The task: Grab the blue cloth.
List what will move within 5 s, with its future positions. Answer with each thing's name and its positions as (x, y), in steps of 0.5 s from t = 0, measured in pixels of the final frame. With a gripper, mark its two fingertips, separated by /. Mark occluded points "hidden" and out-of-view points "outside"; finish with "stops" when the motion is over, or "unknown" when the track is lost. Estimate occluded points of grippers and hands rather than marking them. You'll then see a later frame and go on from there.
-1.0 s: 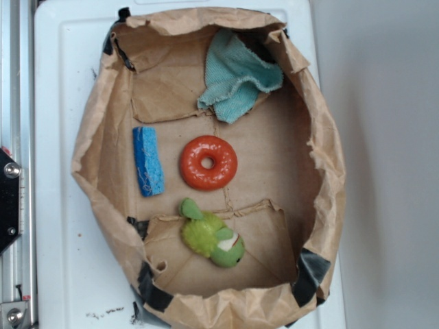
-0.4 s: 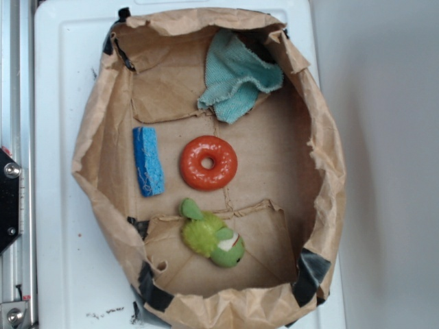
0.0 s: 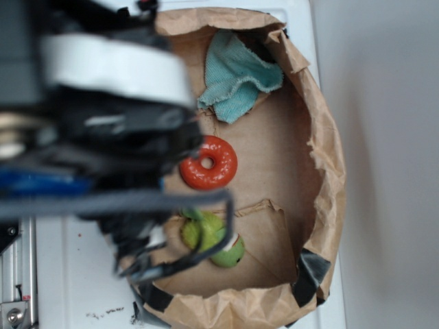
light blue cloth: (238, 75) hidden (238, 75) (238, 75) (238, 75) (238, 75) (238, 76) (236, 77) (233, 80) (215, 89) (199, 101)
black robot gripper: (155, 232)/(162, 127) (206, 176)/(211, 89) (236, 160)/(232, 85) (247, 144)/(238, 71) (241, 121)/(230, 49) (244, 105)/(229, 39) (251, 103)/(232, 45) (243, 105)/(230, 56) (233, 97)/(227, 77) (212, 97)/(208, 81) (195, 113)/(193, 98)

